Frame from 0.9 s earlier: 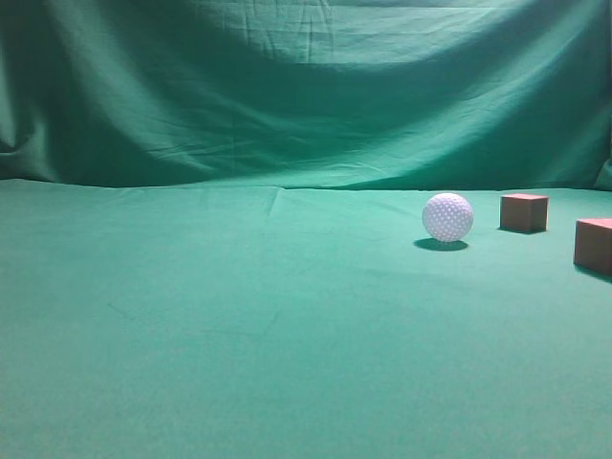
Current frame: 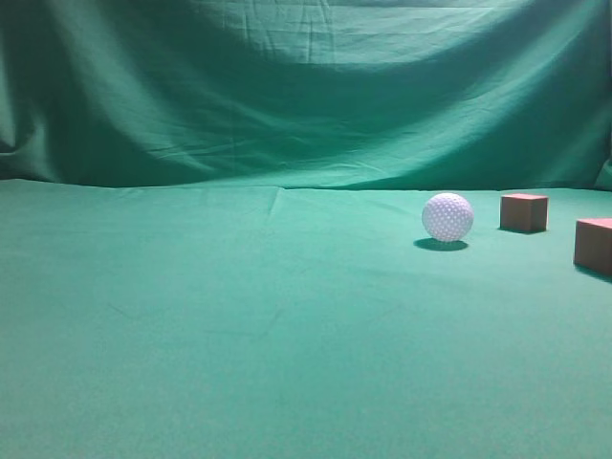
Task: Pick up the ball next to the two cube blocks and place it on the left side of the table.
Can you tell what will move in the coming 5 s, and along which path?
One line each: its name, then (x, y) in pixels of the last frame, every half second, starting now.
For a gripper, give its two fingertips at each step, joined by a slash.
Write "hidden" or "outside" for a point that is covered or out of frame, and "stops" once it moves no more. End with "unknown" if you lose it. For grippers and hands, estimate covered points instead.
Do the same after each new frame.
robot's right gripper: outside outside outside outside (570, 35)/(590, 41) (436, 160)/(487, 170) (424, 217)/(452, 220) (338, 88)/(362, 102) (56, 31)/(91, 43) outside outside

